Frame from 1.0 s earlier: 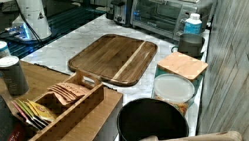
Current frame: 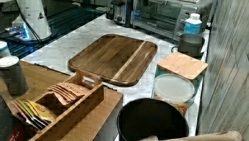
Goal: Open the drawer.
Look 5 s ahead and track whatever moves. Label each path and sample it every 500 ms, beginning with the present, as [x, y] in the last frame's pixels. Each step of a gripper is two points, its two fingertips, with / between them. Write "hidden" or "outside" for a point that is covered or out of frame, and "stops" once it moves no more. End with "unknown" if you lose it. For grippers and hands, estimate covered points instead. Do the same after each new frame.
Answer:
black robot gripper: outside outside [79, 50]/[102, 42] [76, 59]/[99, 52] [70, 75]/[93, 68] [71, 77]/[94, 71] [73, 79]/[95, 75] [74, 81]/[97, 78] [73, 81]/[96, 79] [71, 81]/[94, 79] [71, 81]/[94, 78]

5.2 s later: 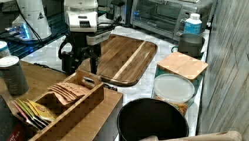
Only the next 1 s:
wooden drawer: [52, 108] [65, 93] [78, 78]
black robot gripper: [71, 80]/[94, 78] [85, 70]/[105, 68] [98, 60]/[117, 58]

